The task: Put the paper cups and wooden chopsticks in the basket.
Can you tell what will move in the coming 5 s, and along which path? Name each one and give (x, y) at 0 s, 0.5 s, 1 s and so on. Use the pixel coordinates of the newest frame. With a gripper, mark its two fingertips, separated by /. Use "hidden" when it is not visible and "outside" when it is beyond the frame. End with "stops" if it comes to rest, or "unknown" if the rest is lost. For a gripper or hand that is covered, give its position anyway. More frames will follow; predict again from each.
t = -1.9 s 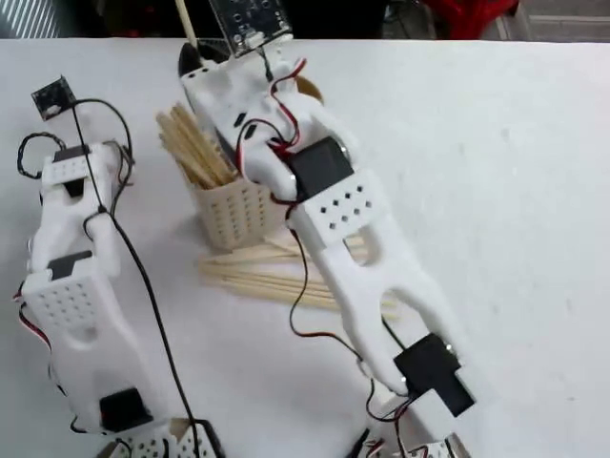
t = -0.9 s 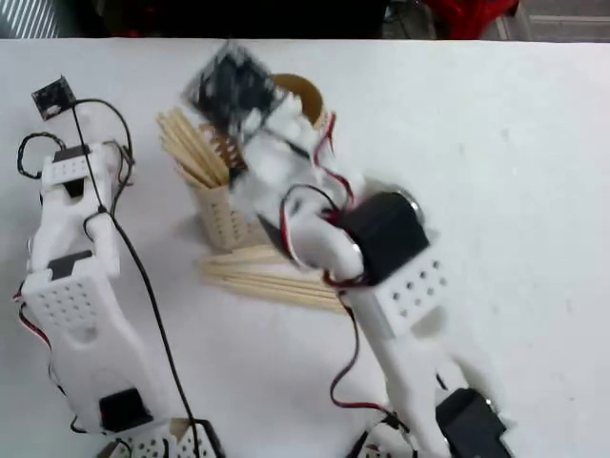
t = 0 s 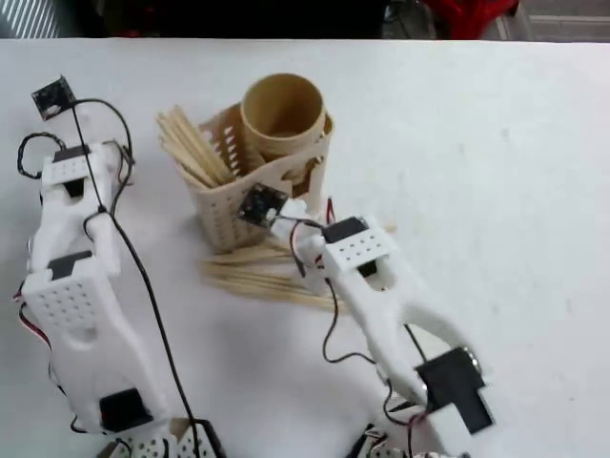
wooden chopstick: (329, 267) (329, 269) (334, 261) (300, 231) (197, 95) (158, 65) (152, 67) (152, 67) hidden hidden hidden
right gripper: (313, 270)/(329, 255) (319, 271)/(328, 261) (326, 261)/(333, 254) (283, 224)/(289, 217) (177, 85)/(187, 75) (143, 60)/(153, 49) (137, 61)/(149, 52) (137, 61)/(149, 52) (146, 95)/(163, 80) (164, 138)/(185, 117) (221, 219)/(236, 198)

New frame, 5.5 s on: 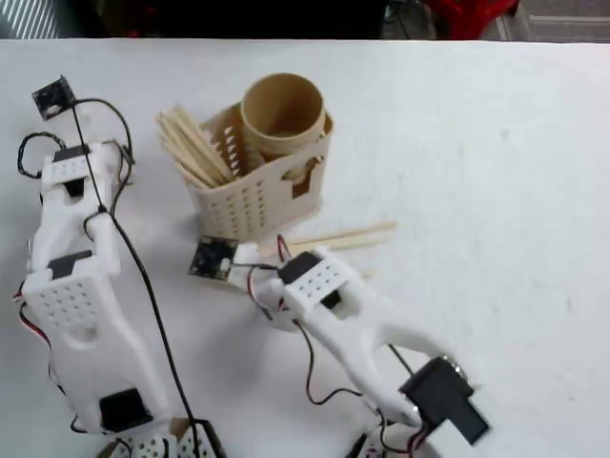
wooden chopstick: (289, 292) (289, 292) (289, 292) (289, 292) (289, 290) (282, 274) (218, 183) (159, 97) (160, 70) (183, 103) (201, 164)
right gripper: (278, 301)/(286, 280) (284, 299)/(292, 281) (286, 299)/(295, 280) (286, 301)/(294, 283) (287, 294)/(291, 285) (281, 278)/(285, 271) (224, 197)/(232, 189) (164, 109)/(175, 100) (159, 75)/(169, 69) (171, 70)/(185, 61) (206, 124)/(226, 108)

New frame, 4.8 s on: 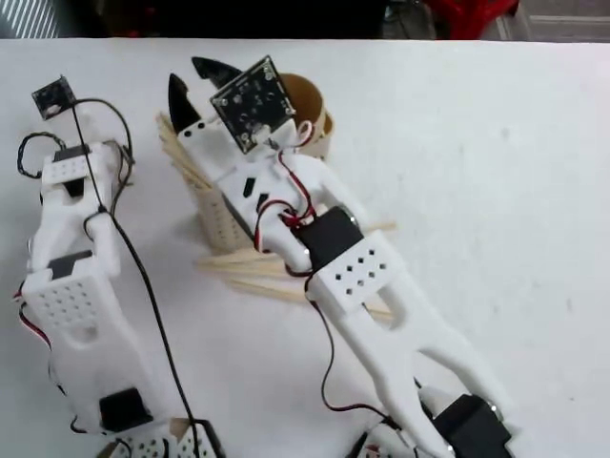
wooden chopstick: (311, 301) (311, 301) (311, 301) (311, 301) (311, 301) (311, 301) (311, 301) (311, 301) (309, 297) (307, 286) (296, 255)
right gripper: (173, 73)/(192, 57) (255, 200)/(276, 184) (290, 289)/(297, 269) (287, 299)/(294, 281) (293, 302)/(300, 284) (298, 302)/(306, 283) (300, 302)/(308, 283) (300, 307)/(308, 289) (299, 302)/(305, 288) (299, 288)/(303, 281) (292, 259)/(298, 251)

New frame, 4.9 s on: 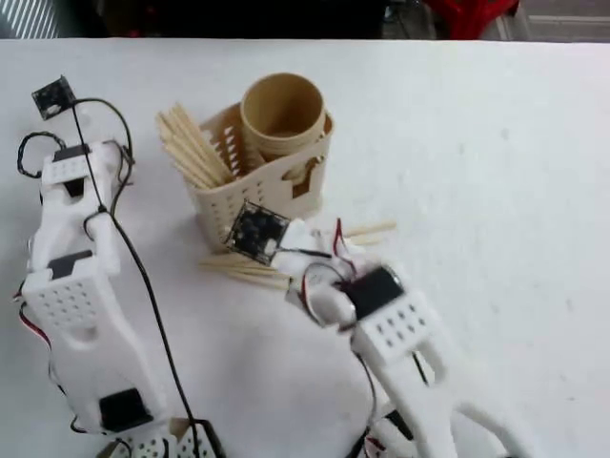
wooden chopstick: (307, 272) (254, 189) (207, 59) (177, 55) (190, 82) (210, 138) (213, 149) stops
left gripper: (84, 164)/(99, 162) (84, 164)/(99, 162) (84, 164)/(99, 162) (84, 164)/(99, 162) (83, 163)/(98, 161) (81, 159)/(96, 158) (119, 183)/(132, 188) (168, 213)/(178, 226) (217, 244)/(223, 264) (284, 263)/(288, 284) (297, 261)/(300, 281)
right gripper: (299, 273)/(304, 265) (262, 205)/(273, 196) (200, 65)/(213, 56) (168, 53)/(180, 47) (223, 106)/(236, 99) (337, 215)/(354, 204) (378, 261)/(393, 252) (399, 292)/(413, 286) (421, 323)/(433, 320) (431, 326)/(442, 323) (422, 313)/(434, 309)

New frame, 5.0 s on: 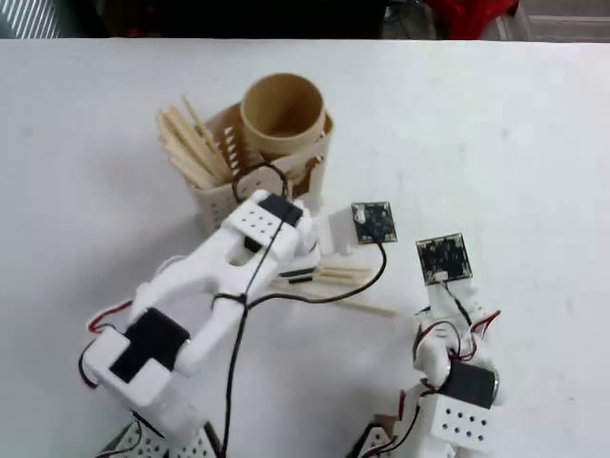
wooden chopstick: (286, 268) (286, 268) (287, 266) (288, 265) (287, 264) (286, 264) (286, 264) (286, 260) (288, 246) (276, 186) (269, 52)
left gripper: (297, 261)/(300, 281) (298, 260)/(302, 278) (302, 259)/(306, 275) (306, 257)/(310, 272) (301, 256)/(306, 271) (296, 255)/(302, 271) (299, 258)/(305, 276) (302, 258)/(305, 269) (299, 243)/(302, 251) (292, 178)/(295, 184) (267, 48)/(274, 53)

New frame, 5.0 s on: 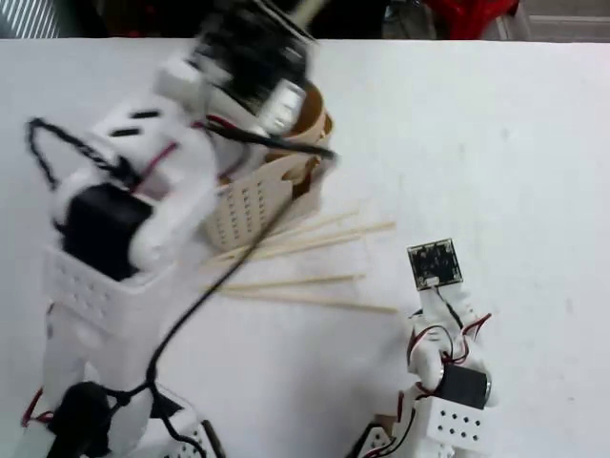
wooden chopstick: (269, 52) (242, 51) (220, 50) hidden (207, 154) (207, 154) (207, 154) (207, 154) (207, 154) hidden hidden
wooden chopstick: (282, 283) (282, 283) (282, 283) (282, 283) (282, 283) (282, 283) (280, 282) (271, 261) (263, 187) (242, 118) (222, 50)
left gripper: (267, 48)/(274, 53) (238, 47)/(248, 50) (214, 49)/(229, 52) (212, 66)/(237, 71) (280, 205)/(295, 224) (294, 269)/(300, 289) (297, 273)/(302, 290) (295, 253)/(298, 260) (282, 175)/(288, 181) (250, 114)/(257, 117) (217, 52)/(227, 53)

